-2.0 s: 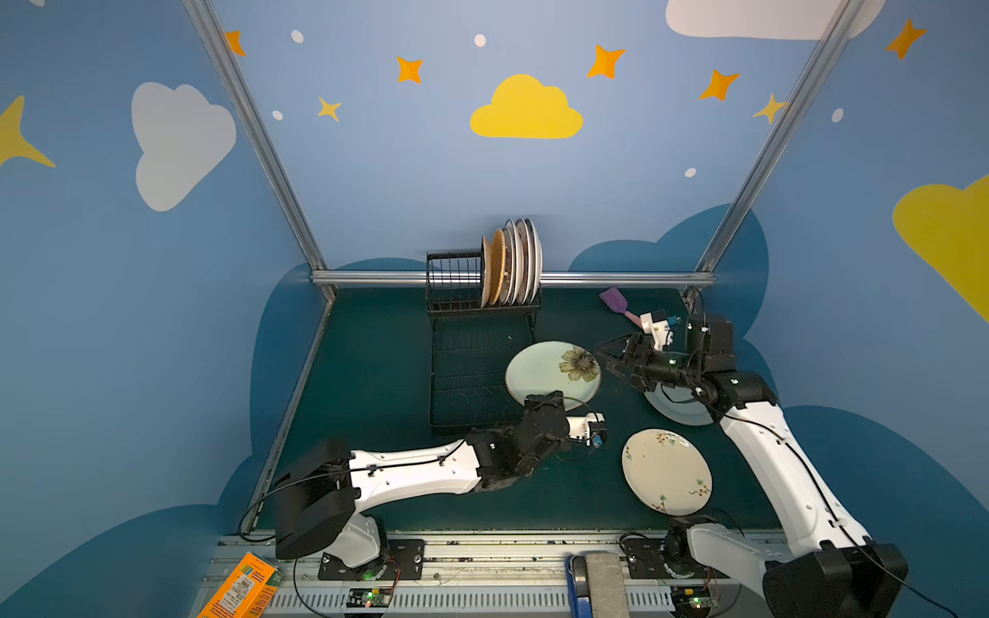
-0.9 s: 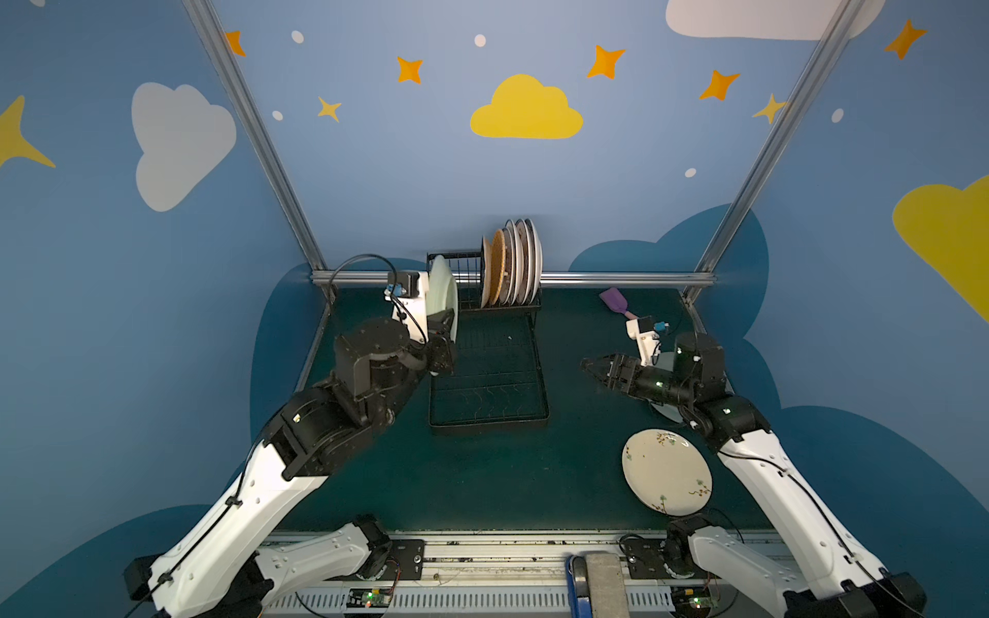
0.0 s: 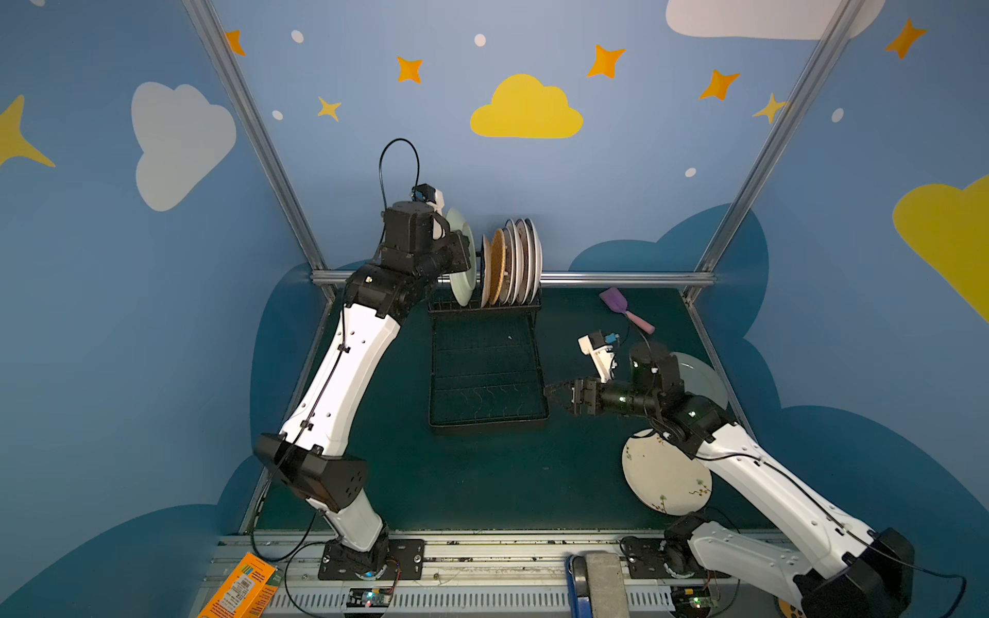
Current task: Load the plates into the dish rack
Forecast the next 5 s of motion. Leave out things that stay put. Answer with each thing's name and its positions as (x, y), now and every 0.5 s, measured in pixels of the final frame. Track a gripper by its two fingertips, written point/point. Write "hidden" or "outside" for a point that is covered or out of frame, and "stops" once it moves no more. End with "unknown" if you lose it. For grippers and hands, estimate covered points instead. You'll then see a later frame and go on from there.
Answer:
robot's left gripper: (461, 237)/(465, 237) (468, 235)/(473, 235) (470, 235)/(474, 235) (473, 242)/(477, 242) (473, 242)/(477, 242) (473, 241)/(478, 241) (470, 231)/(477, 231) (453, 209)/(465, 207) (421, 275)/(460, 271) (444, 367)/(470, 378) (461, 382)/(481, 387)
robot's right gripper: (545, 390)/(563, 386) (545, 395)/(563, 391) (544, 396)/(562, 392) (544, 396)/(562, 392) (542, 397)/(561, 394) (542, 397)/(561, 394) (542, 397)/(560, 394) (545, 396)/(565, 393) (582, 375)/(606, 380) (659, 386)/(680, 409) (710, 397)/(723, 427)

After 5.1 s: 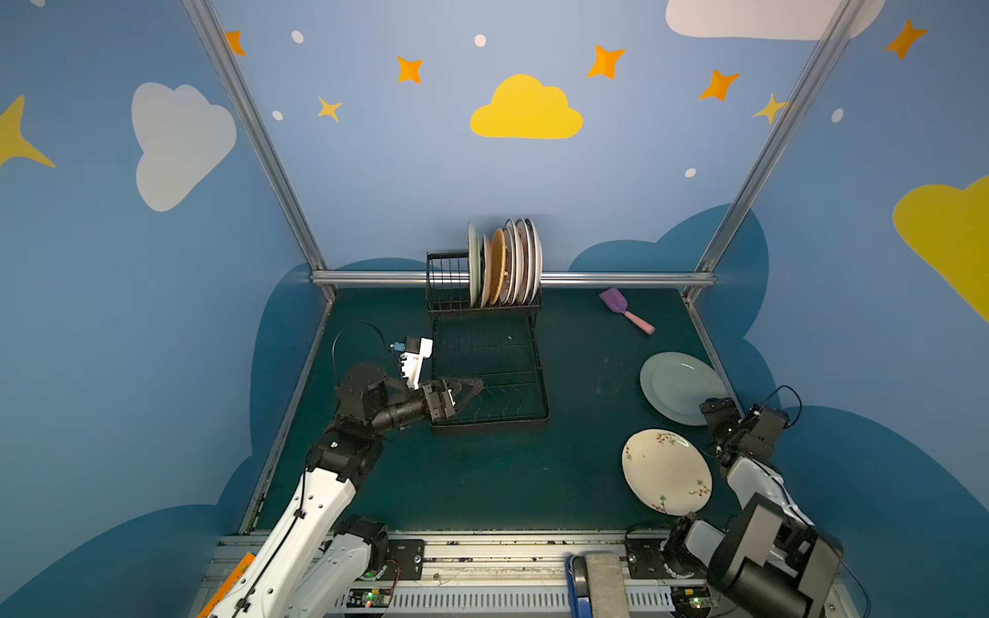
plain grey-green plate: (685, 388) (685, 388) (678, 380) (673, 373) (657, 367) (640, 358) (616, 352) (589, 360) (567, 362) stops
robot's left gripper: (463, 381)/(483, 386) (469, 381)/(489, 386) (465, 374)/(485, 380) (457, 374)/(480, 381) (446, 379)/(472, 388) (448, 376)/(475, 385) (498, 373)/(525, 400) (548, 377)/(565, 424) (573, 390)/(571, 425) (576, 385)/(574, 397) (575, 383)/(575, 384)
robot's right gripper: (711, 400)/(723, 431) (708, 401)/(710, 424) (699, 392)/(698, 406) (689, 396)/(689, 397) (674, 389)/(674, 389) (660, 378)/(660, 379) (641, 369)/(641, 370) (616, 377)/(616, 377) (601, 374)/(601, 375) stops

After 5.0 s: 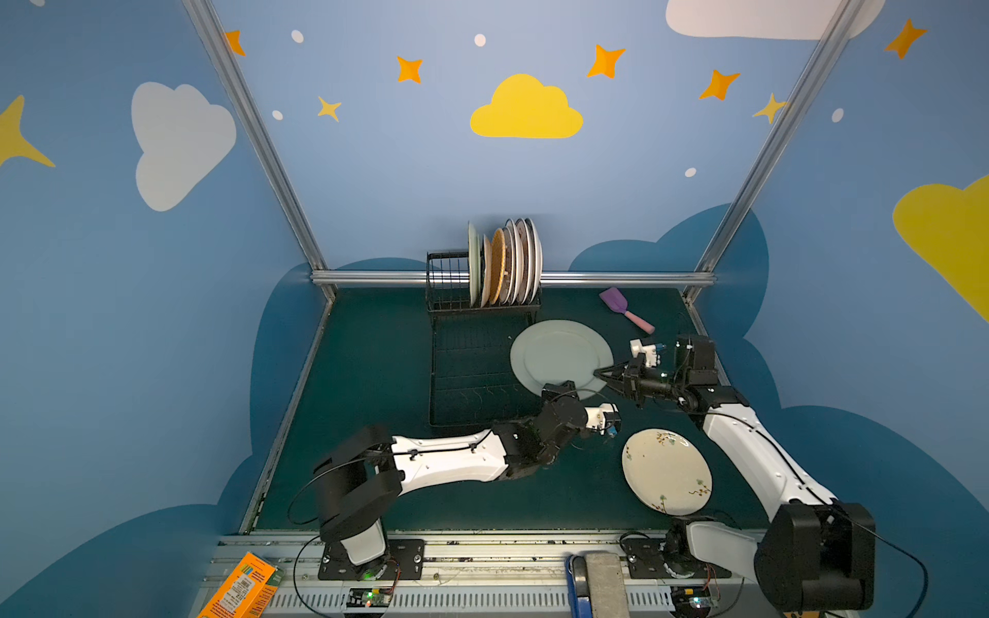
plain grey-green plate: (561, 360) (532, 377) (469, 332) (433, 292) (437, 260) (445, 249) (454, 253) (460, 256) stops
robot's left gripper: (575, 383)/(575, 384) (547, 395)/(547, 397) (483, 356)/(485, 358) (436, 271)/(438, 272) (438, 236)/(439, 235) (443, 222)/(444, 222) (452, 228)/(453, 227) (460, 228)/(461, 228) (462, 235)/(463, 235) (462, 234)/(464, 234) (460, 225)/(465, 225)
robot's right gripper: (595, 372)/(595, 374) (599, 337)/(605, 354) (600, 341)/(608, 348) (563, 364)/(574, 368) (548, 380)/(559, 381) (536, 389)/(548, 390) stops

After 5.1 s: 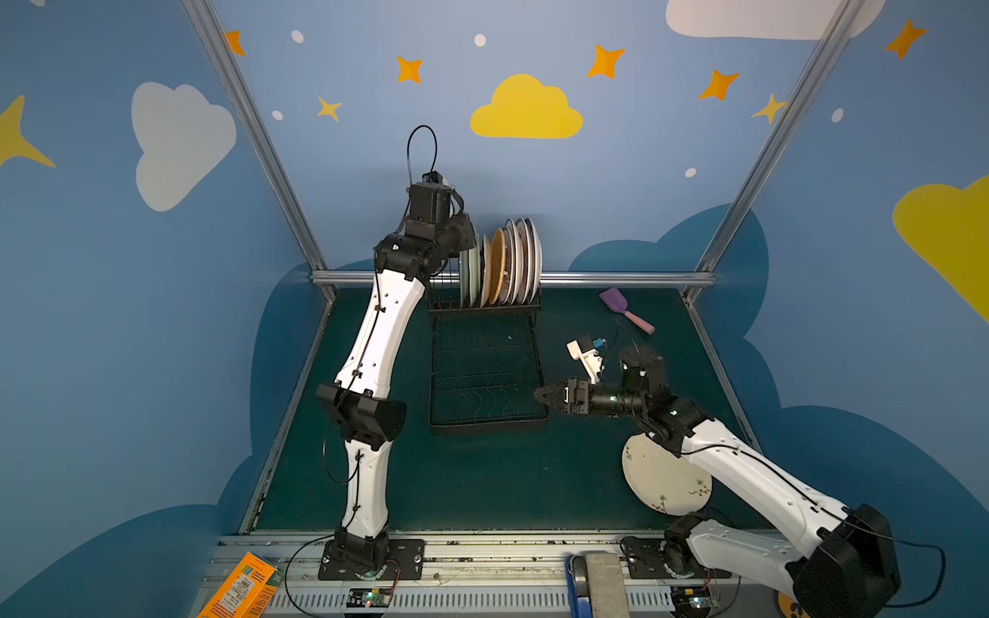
cream floral plate: (666, 471) (666, 471) (666, 471) (666, 471) (666, 471) (666, 471) (661, 469) (629, 453) (603, 436) (589, 426) (590, 422)
robot's left gripper: (460, 224)/(465, 224) (446, 210)/(452, 209) (430, 213)/(442, 210) (434, 327)/(466, 327) (455, 382)/(477, 392) stops
robot's right gripper: (535, 394)/(548, 395) (537, 396)/(550, 396) (545, 396)/(560, 395) (583, 380)/(604, 387) (644, 390)/(667, 413) (708, 434)/(721, 471) (708, 446)/(713, 483) (665, 437)/(671, 472) (631, 428)/(639, 451) (618, 426)/(623, 440) (617, 433)/(618, 437)

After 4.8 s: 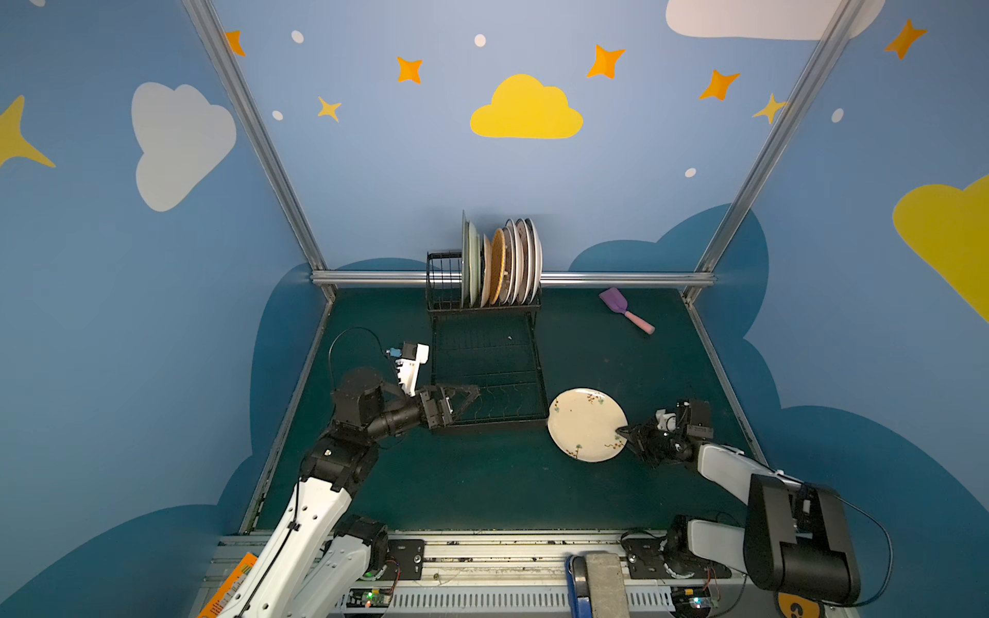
cream floral plate: (587, 425) (595, 418) (602, 412) (604, 390) (601, 375) (594, 374) (593, 375) (591, 377) (559, 384) (464, 331) (426, 268)
robot's left gripper: (456, 386)/(478, 393) (454, 385)/(477, 391) (452, 384)/(476, 390) (458, 381)/(483, 391) (546, 383)/(566, 429) (580, 389)/(579, 429) (593, 386)/(591, 400) (595, 388)/(594, 391) (571, 409)/(571, 413) (481, 345)/(486, 348) (433, 250)/(438, 250)
robot's right gripper: (618, 431)/(621, 439) (616, 433)/(616, 435) (630, 428)/(630, 428) (639, 402)/(639, 402) (631, 388)/(631, 388) (628, 390)/(628, 391) (627, 389)/(627, 389) (627, 383)/(628, 385) (631, 337)/(641, 355) (602, 348)/(617, 354) (566, 372)/(581, 367)

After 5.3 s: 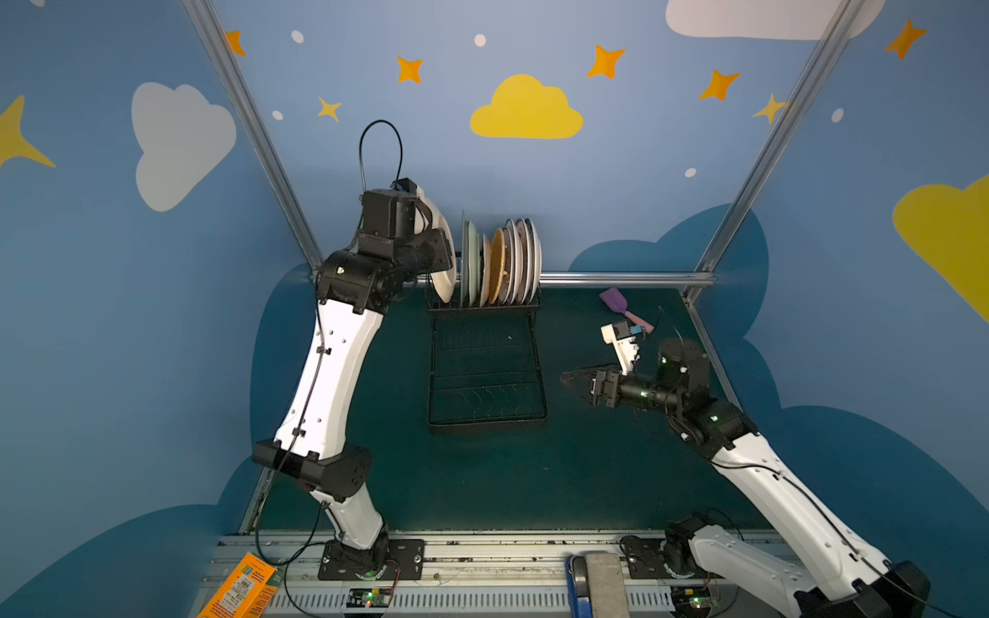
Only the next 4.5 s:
cream floral plate: (436, 247) (443, 247) (448, 250) (451, 254) (452, 256) (453, 258) stops
robot's left gripper: (442, 241)/(446, 240) (447, 238)/(452, 238) (451, 244)/(455, 244) (453, 248)/(457, 248) (454, 249)/(458, 249) (454, 249)/(458, 249) (451, 236)/(458, 236) (445, 225)/(453, 225) (429, 213)/(441, 212) (403, 315)/(443, 314)
robot's right gripper: (562, 377)/(577, 371) (560, 381)/(576, 377) (559, 382)/(575, 378) (559, 383)/(574, 380) (557, 384)/(573, 381) (556, 385)/(572, 382) (555, 386)/(571, 382) (556, 386)/(572, 382) (562, 368)/(580, 360) (584, 328)/(608, 325)

